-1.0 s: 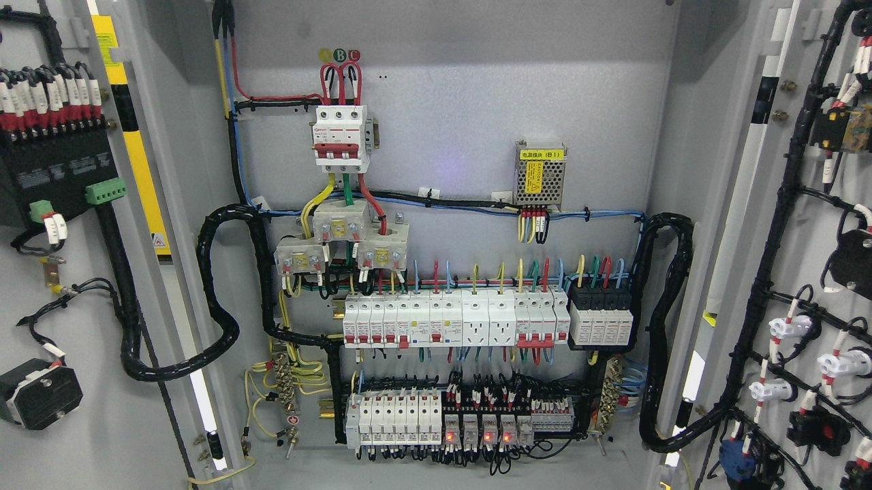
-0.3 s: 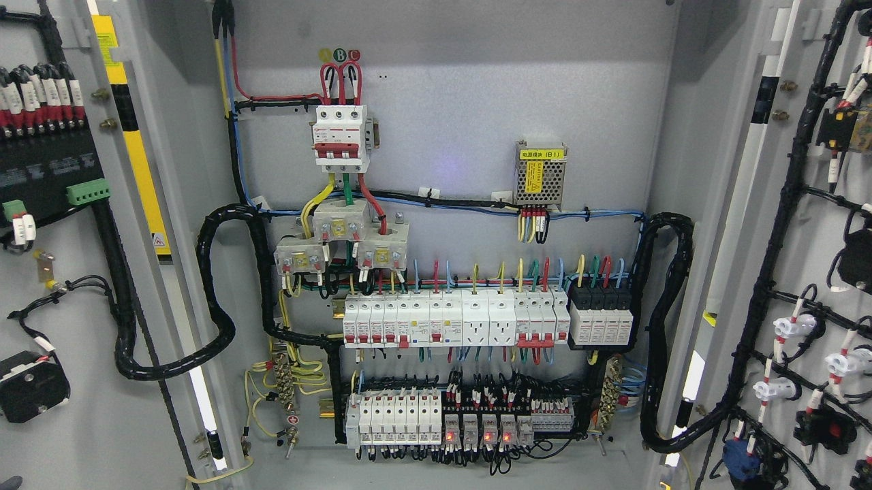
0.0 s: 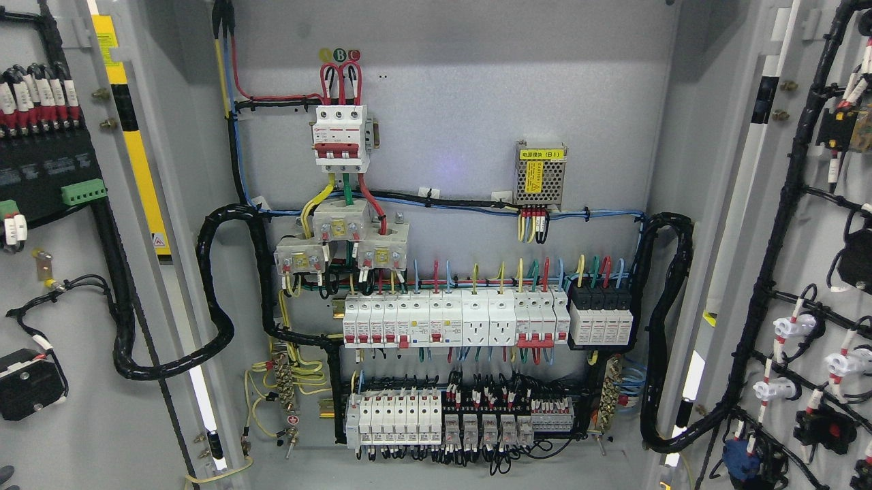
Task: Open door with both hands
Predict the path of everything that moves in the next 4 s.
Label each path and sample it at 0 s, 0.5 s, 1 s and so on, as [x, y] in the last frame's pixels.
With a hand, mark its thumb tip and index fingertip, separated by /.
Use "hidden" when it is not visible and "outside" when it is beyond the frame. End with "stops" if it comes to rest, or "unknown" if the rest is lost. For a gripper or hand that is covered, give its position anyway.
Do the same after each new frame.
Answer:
left robot hand: [0, 475]/[12, 468] [0, 464]/[12, 455] [0, 456]/[19, 448] [68, 457]/[90, 457] outside outside outside outside outside

